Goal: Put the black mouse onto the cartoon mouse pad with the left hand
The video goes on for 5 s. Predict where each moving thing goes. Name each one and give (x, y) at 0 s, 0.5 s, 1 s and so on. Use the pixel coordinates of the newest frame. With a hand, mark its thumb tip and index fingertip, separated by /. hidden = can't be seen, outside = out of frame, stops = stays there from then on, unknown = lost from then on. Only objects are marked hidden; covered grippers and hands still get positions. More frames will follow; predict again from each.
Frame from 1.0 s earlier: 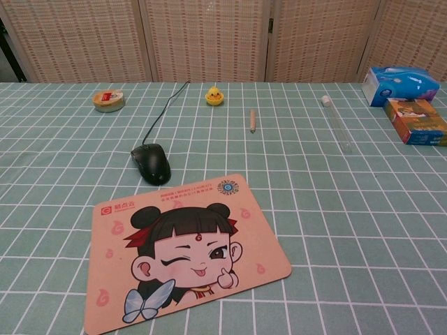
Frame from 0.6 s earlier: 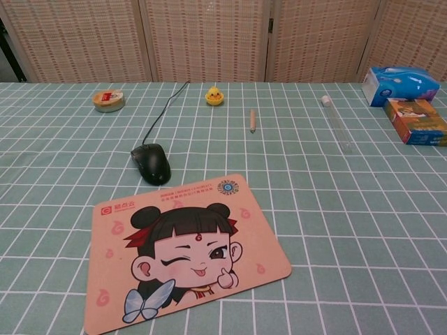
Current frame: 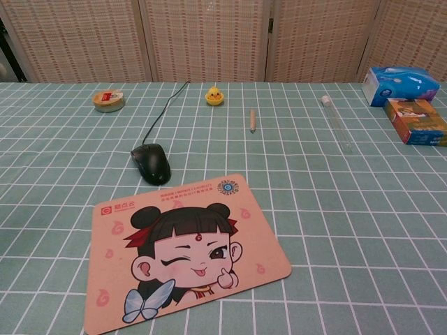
black wired mouse: (152, 164) (152, 164) (152, 164) (152, 164) (152, 164) (152, 164) (149, 164) (146, 166) (145, 170) (139, 187) (141, 214)
left robot hand: outside (68, 144)/(113, 97) (115, 149)/(169, 114) (135, 163)/(188, 140) (137, 165)/(185, 147) (136, 167)/(182, 151) (134, 168)/(172, 155) (131, 169)/(162, 157) (129, 173)/(161, 160) (121, 188)/(157, 174) (120, 216)/(161, 202)

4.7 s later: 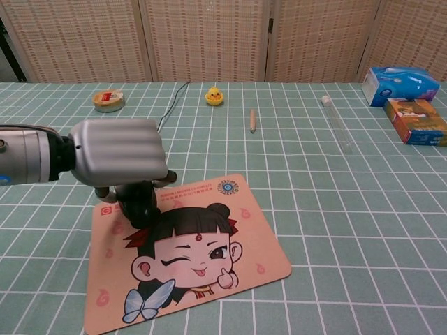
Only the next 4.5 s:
black wired mouse: (136, 200) (144, 224) (163, 232) (184, 235) stops
left robot hand: (116, 200)/(154, 184) (124, 227)/(166, 214) (142, 236)/(187, 224) (163, 240)/(209, 228) (162, 237)/(215, 228) (105, 214)/(166, 193) (65, 186)/(121, 150) (19, 155)/(64, 107) outside outside

